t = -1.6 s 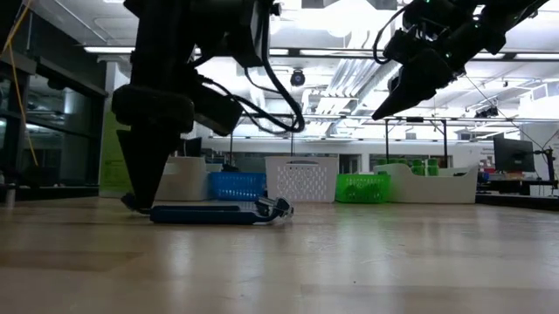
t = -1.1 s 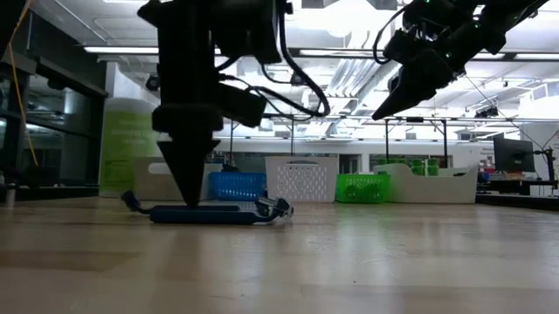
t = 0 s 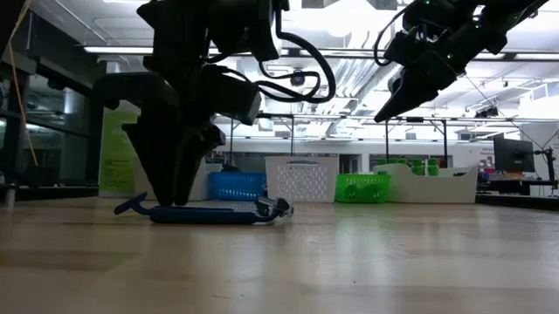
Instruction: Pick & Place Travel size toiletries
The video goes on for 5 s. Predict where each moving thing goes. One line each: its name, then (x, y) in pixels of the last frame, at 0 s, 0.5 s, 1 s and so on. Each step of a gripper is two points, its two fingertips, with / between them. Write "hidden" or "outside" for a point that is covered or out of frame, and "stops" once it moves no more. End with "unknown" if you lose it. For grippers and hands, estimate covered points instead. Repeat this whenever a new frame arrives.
dark blue disposable razor: (173, 208) (183, 201) (193, 194) (204, 188) (246, 160) (288, 133) (305, 139) hidden hidden hidden hidden
robot's left gripper: (179, 204)/(166, 204) (178, 219)/(162, 224) (153, 249)/(149, 250) (205, 193)/(203, 194) (275, 150)/(276, 151) (294, 123)/(296, 123) (301, 146)/(303, 146) (297, 148)/(304, 147) (285, 132)/(294, 131) (267, 128)/(268, 129) (264, 139)/(247, 138)

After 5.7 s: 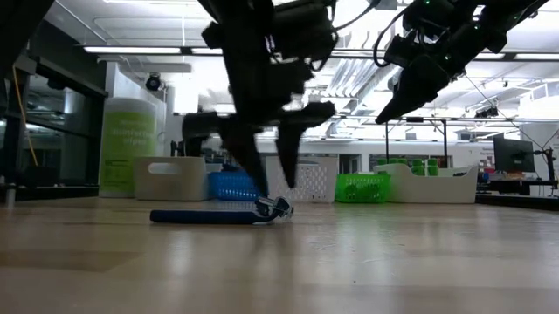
blue razor with clear cap: (272, 208) (276, 208) (279, 208) (281, 208) (287, 190) (298, 146) (302, 137) hidden hidden hidden hidden
robot's left gripper: (286, 189)/(261, 194) (288, 212)/(262, 217) (275, 223)/(250, 224) (275, 232)/(268, 233) (286, 210)/(284, 210) (308, 145)/(308, 145) (304, 136)/(305, 136) (299, 150)/(304, 149) (270, 138)/(274, 137) (237, 162)/(234, 162) (228, 182)/(222, 181)
robot's right gripper: (379, 121)/(377, 123) (380, 121)/(378, 123) (379, 120)/(377, 123) (379, 120)/(378, 123) (379, 119)/(377, 123) (381, 117)/(384, 118) (385, 105)/(390, 105) (384, 105)/(389, 105) (388, 109)/(392, 109) stops

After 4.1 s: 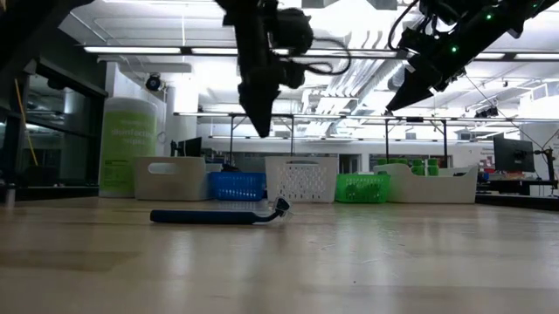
blue razor with clear cap: (222, 215) (222, 215) (222, 215) (222, 215) (222, 215) (222, 215) (244, 194) (272, 169) (299, 143) (301, 154) hidden
robot's left gripper: (262, 138)/(265, 137) (225, 173)/(222, 174) (232, 181)/(227, 179) (229, 199)/(225, 200) (229, 204)/(225, 205) (218, 230)/(213, 234) (198, 262)/(198, 263) (285, 144)/(286, 144) (304, 129)/(305, 129) (298, 151)/(303, 149) (300, 138)/(304, 135)
robot's right gripper: (389, 110)/(393, 110) (389, 110)/(393, 110) (388, 109)/(392, 109) (387, 109)/(391, 110) (388, 109)/(391, 110) (387, 108)/(390, 110) (388, 109)/(391, 111) (395, 114)/(399, 116) (398, 112)/(402, 113) (398, 112)/(401, 113) (385, 99)/(390, 101)

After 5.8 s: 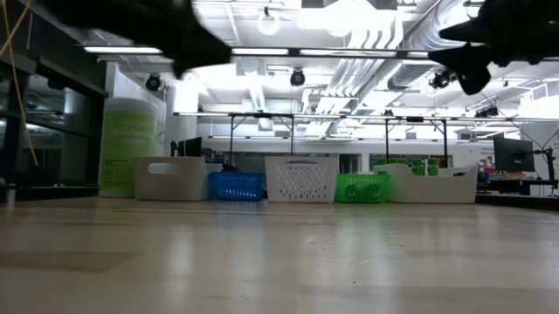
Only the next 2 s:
robot's left gripper: (238, 62)/(240, 56) (173, 64)/(172, 58) (151, 87)/(150, 83) (148, 90)/(145, 88) (140, 85)/(133, 82)
robot's right gripper: (435, 41)/(426, 59) (433, 69)/(427, 84) (436, 80)/(428, 94) (433, 94)/(426, 107) (433, 100)/(426, 112)

